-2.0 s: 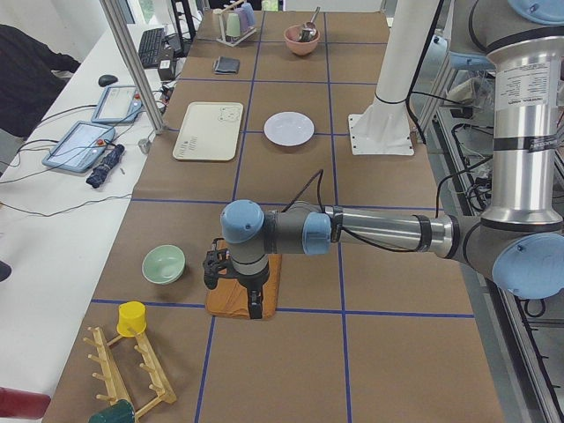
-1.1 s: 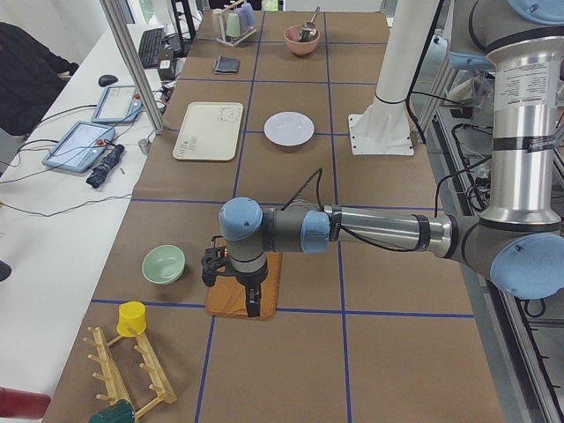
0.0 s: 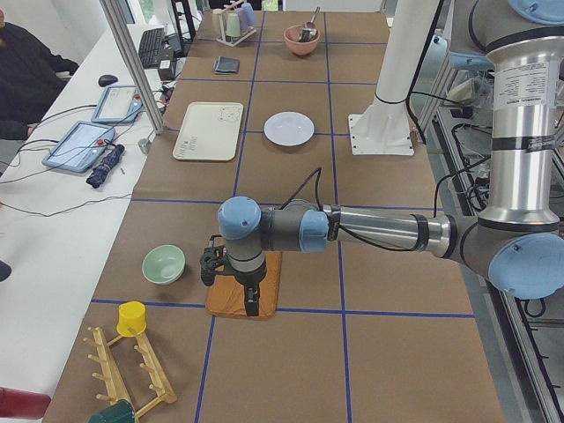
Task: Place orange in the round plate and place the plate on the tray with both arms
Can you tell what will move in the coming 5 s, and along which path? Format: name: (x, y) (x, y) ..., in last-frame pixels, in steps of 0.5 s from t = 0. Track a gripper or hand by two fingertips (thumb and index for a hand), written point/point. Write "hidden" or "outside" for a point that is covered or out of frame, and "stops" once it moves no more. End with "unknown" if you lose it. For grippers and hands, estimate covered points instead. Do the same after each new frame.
orange: hidden hidden hidden (235, 256) (235, 256) (235, 251) (235, 243) (236, 223) (242, 152) (265, 130) (286, 127)
human hand on the right: outside (47, 78)/(51, 86) (84, 75)/(92, 82) (109, 72)/(118, 78) stops
human hand on the left: outside outside outside (90, 61)/(96, 61) (124, 47)/(132, 44) (117, 47)/(126, 44) (96, 52)/(105, 49) (79, 56)/(87, 54) outside outside outside
robot's left gripper: (255, 311)/(255, 280) (246, 304)/(250, 273) (228, 263)/(234, 238) (225, 263)/(229, 239) (227, 262)/(230, 239) (230, 267)/(233, 245) (236, 266)/(239, 245) (234, 235)/(237, 218) (244, 164)/(244, 150) (274, 132)/(271, 120) (290, 135)/(287, 124)

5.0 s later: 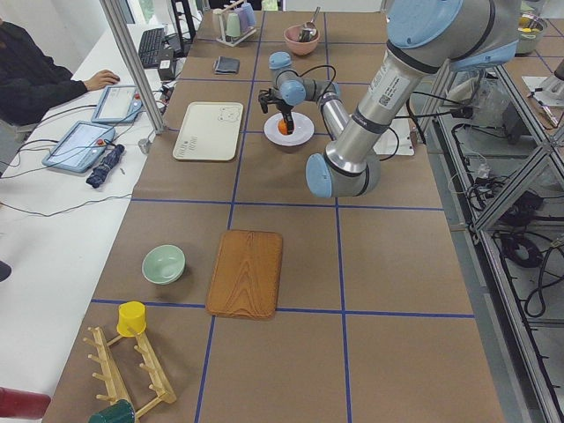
robot's left gripper: (290, 135)/(287, 124) (290, 138)/(287, 128) (290, 136)/(287, 125) (286, 130)/(283, 116) (251, 144)/(252, 129) (210, 175)/(214, 158) (191, 206)/(199, 186) (190, 213)/(199, 193) (191, 217)/(200, 196) stops
robot's right gripper: (282, 6)/(284, 1) (282, 7)/(284, 1) (282, 7)/(284, 1) (280, 6)/(282, 0) (273, 21)/(275, 16) (261, 57)/(263, 53) (266, 89)/(270, 87) (270, 99)/(275, 101) (276, 107)/(282, 110) (281, 112)/(286, 114) (283, 114)/(289, 116)

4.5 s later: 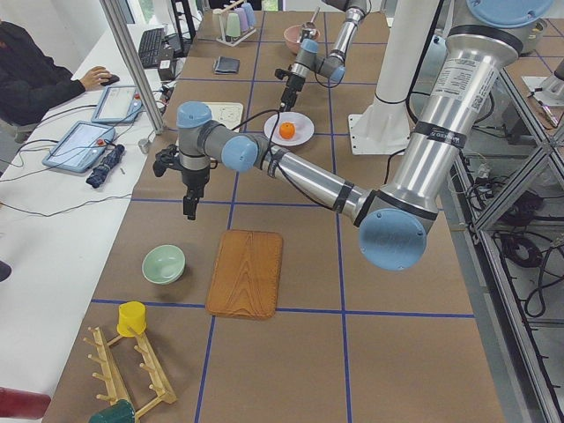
orange: (286, 130) (286, 130) (286, 130) (286, 131) (285, 133) (283, 134) (278, 134) (270, 132) (251, 122) (233, 115) (223, 119)
round white plate: (289, 129) (289, 129) (289, 129) (288, 129) (287, 130) (286, 131) (284, 130) (279, 128) (260, 119) (244, 113) (233, 117)
robot's right gripper: (281, 112)/(286, 114) (283, 114)/(289, 116) (285, 114)/(291, 118) (286, 116)/(292, 120) (287, 117)/(293, 121) (288, 121)/(291, 122) (287, 119)/(289, 120) (286, 117)/(286, 118) (276, 110)/(277, 111) (247, 102)/(248, 103) (224, 107)/(225, 108)

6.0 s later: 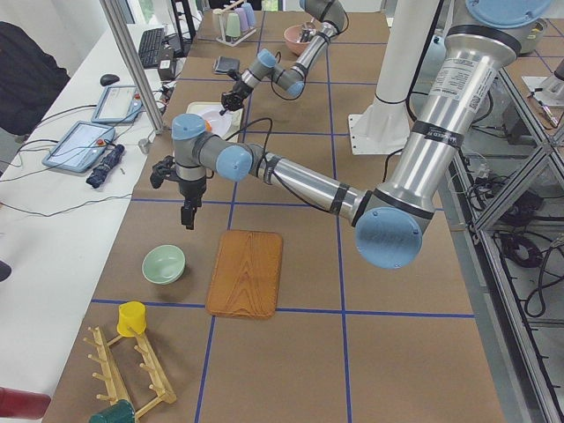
robot's left gripper: (190, 228)/(198, 208) (190, 227)/(198, 207) (190, 226)/(198, 205) (199, 228)/(207, 207) (210, 250)/(219, 225) (228, 283)/(238, 255) (245, 301)/(252, 271) (253, 315)/(258, 283) stops
robot's right gripper: (222, 115)/(223, 116) (224, 116)/(232, 118) (236, 100)/(248, 97) (251, 60)/(258, 52) (266, 27)/(266, 17) (279, 5)/outside (283, 4)/outside stops

